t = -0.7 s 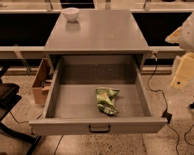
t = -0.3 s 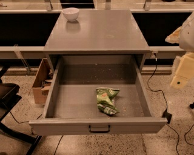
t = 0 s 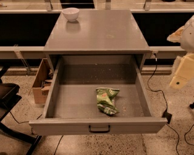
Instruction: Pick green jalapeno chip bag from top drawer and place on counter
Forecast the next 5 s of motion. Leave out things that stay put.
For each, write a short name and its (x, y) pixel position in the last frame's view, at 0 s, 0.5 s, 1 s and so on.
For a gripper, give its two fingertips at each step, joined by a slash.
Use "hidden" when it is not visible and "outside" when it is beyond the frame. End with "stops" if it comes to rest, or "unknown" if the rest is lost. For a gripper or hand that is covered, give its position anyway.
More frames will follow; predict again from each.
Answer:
green jalapeno chip bag: (107, 101) (107, 101) (107, 101) (107, 101) (107, 101) (107, 101) (107, 101) (107, 101) (106, 102) (106, 101) (109, 93)
robot gripper: (171, 90)/(168, 39) (149, 91)/(154, 47) (132, 91)/(142, 54) (120, 94)/(131, 62) (111, 99)/(121, 71) (108, 104)/(118, 79) (106, 107)/(115, 83) (104, 108)/(112, 88) (104, 107)/(109, 96) (105, 103)/(107, 99) (110, 94)/(111, 91)

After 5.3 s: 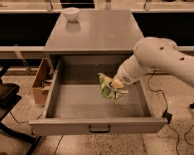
green jalapeno chip bag: (112, 87) (116, 67) (120, 47) (121, 27) (117, 9) (112, 15) (110, 19) (109, 19) (109, 20) (107, 39) (107, 39)
robot gripper: (113, 87)/(114, 84) (116, 66)/(117, 63) (120, 45)/(120, 41) (121, 25)/(121, 21) (118, 7)/(118, 3) (113, 14)/(113, 10) (111, 19)/(110, 15) (110, 19)/(110, 15) (110, 19)/(110, 15) (104, 24)/(108, 11) (100, 26)/(110, 5)

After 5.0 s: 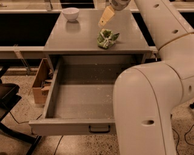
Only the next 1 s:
robot gripper: (100, 26)/(110, 5) (102, 21)/(112, 0) outside

